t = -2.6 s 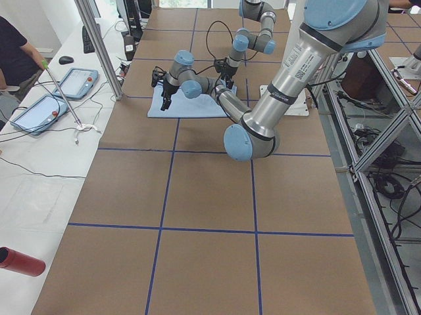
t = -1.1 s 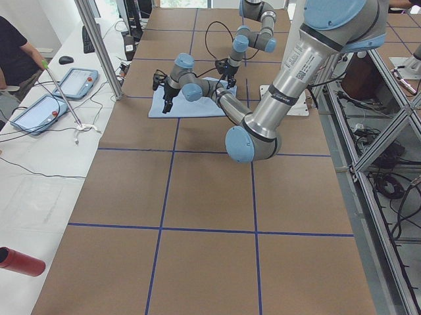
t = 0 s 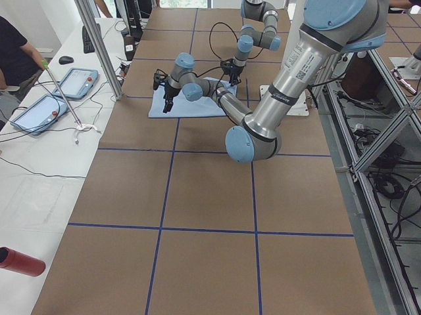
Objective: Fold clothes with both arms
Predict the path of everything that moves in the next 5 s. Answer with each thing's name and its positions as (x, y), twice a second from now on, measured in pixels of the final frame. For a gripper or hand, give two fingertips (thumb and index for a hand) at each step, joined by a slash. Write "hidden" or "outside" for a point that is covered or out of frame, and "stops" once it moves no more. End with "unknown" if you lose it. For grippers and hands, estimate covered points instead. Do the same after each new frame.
human hand on the left: outside outside outside outside outside outside (2, 44)/(4, 47) (10, 44)/(15, 47) (6, 41)/(10, 44) (7, 46)/(12, 49) (33, 80)/(37, 81)
robot's left gripper: (165, 112)/(165, 100) (165, 112)/(165, 99) (165, 112)/(165, 99) (165, 112)/(165, 100) (164, 113)/(165, 100) (164, 113)/(165, 100) (165, 107)/(166, 94) (166, 99)/(168, 85) (166, 96)/(168, 82) stops
robot's right gripper: (233, 87)/(230, 83) (231, 85)/(231, 85) (226, 81)/(226, 81) (230, 73)/(230, 73) (235, 70)/(234, 67) (222, 72)/(221, 63) (213, 76)/(212, 67) (209, 83)/(208, 74) (212, 84)/(211, 74) (214, 82)/(213, 73) (215, 80)/(214, 70)

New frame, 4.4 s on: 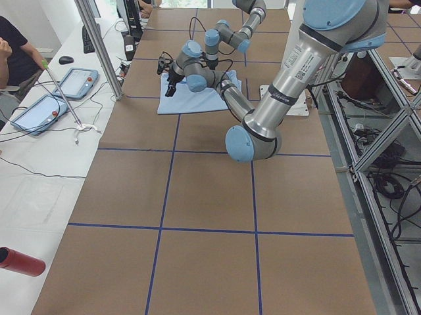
human hand on the left: (1, 39)/(6, 42) (29, 75)/(34, 77) (33, 81)/(37, 83) (33, 80)/(37, 82) (40, 66)/(43, 70) outside outside outside outside outside outside
robot's right gripper: (213, 83)/(212, 73) (215, 81)/(214, 71) (217, 79)/(215, 69) (217, 79)/(215, 69) (218, 80)/(216, 69) (216, 77)/(214, 67) (213, 73)/(211, 63) (219, 76)/(217, 66) stops

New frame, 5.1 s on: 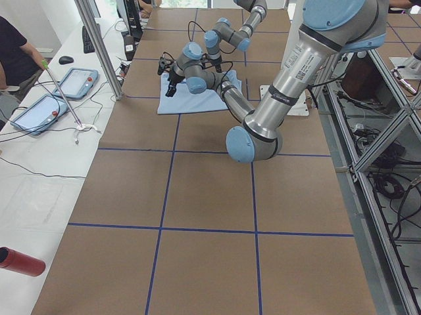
robot's left gripper: (167, 96)/(169, 82) (167, 96)/(169, 82) (167, 96)/(170, 83) (167, 97)/(170, 83) (167, 98)/(169, 84) (167, 98)/(169, 84) (167, 98)/(169, 84) (167, 97)/(169, 83) (167, 98)/(169, 84) (167, 100)/(169, 86) (182, 102)/(180, 88)
robot's right gripper: (221, 78)/(218, 68) (216, 74)/(213, 64) (210, 70)/(207, 60) (201, 73)/(198, 64) (200, 76)/(198, 71) (202, 78)/(201, 74) (204, 78)/(203, 77) (202, 75)/(202, 75) (202, 71)/(201, 69) (193, 69)/(191, 63) (187, 66)/(185, 60)

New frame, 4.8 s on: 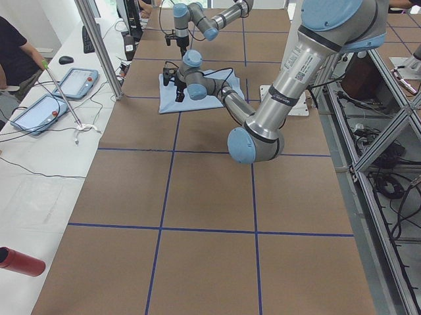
light blue cloth: (200, 91) (200, 91) (200, 91) (200, 91) (200, 91) (200, 91) (200, 91) (200, 91) (200, 91) (194, 93) (188, 95)
robot's left gripper: (173, 100)/(173, 86) (183, 109)/(181, 95) (165, 109)/(166, 97) (157, 112)/(158, 101) (155, 115)/(157, 104) (157, 114)/(158, 104) (160, 113)/(161, 104) (161, 112)/(162, 105) (163, 109)/(163, 107) (159, 108)/(160, 108) (147, 106)/(147, 106)
robot's right gripper: (187, 68)/(185, 61) (187, 62)/(187, 56) (186, 59)/(186, 54) (185, 59)/(186, 54) (185, 58)/(185, 53) stops

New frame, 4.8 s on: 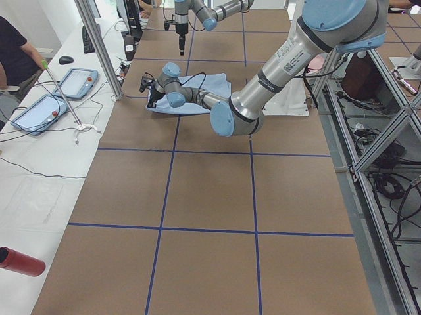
robot's left gripper: (151, 107)/(151, 107) (142, 102)/(142, 102) (135, 106)/(137, 98) (145, 107)/(146, 94) (189, 110)/(184, 96) (226, 112)/(217, 101) (228, 117)/(219, 107) (227, 114)/(220, 106) (224, 111)/(221, 107) (227, 114)/(219, 105) (227, 117)/(219, 107)
robot's right gripper: (183, 56)/(184, 51) (182, 56)/(183, 50) (182, 55)/(183, 50) (187, 53)/(188, 48) (199, 51)/(200, 46) (202, 50)/(203, 46) stops

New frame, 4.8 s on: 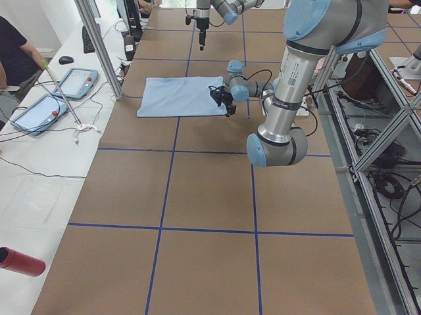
robot's left gripper: (227, 116)/(219, 107) (226, 116)/(220, 108) (223, 112)/(223, 111) (225, 107)/(225, 106) stops
robot's right gripper: (202, 51)/(204, 47) (202, 52)/(204, 47) (202, 52)/(204, 47) (205, 55)/(207, 51) (219, 73)/(224, 68) (227, 84)/(232, 77) (225, 88)/(230, 81) (224, 89)/(229, 82) (223, 89)/(228, 82) (224, 89)/(227, 85) (226, 88)/(226, 87)

